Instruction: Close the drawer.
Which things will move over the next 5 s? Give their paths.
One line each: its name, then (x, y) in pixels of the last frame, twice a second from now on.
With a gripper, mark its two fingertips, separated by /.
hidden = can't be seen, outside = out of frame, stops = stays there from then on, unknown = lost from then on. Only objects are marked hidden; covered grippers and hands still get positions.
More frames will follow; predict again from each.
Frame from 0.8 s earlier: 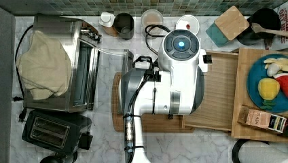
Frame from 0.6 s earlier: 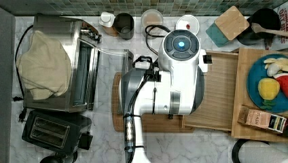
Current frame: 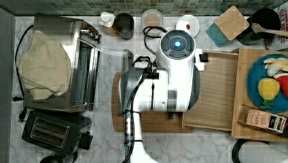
wooden drawer: (211, 90) (211, 90) (211, 90) (211, 90) (212, 90) (216, 90) (229, 91) (249, 92) (253, 92) stops
gripper: (173, 77)/(169, 74) (171, 71)/(168, 69) (168, 70)/(164, 69) (167, 81)/(163, 80) (174, 82)/(170, 82) (177, 81)/(174, 81) (192, 84)/(188, 84) (220, 87)/(216, 87) (225, 87)/(221, 87) stops

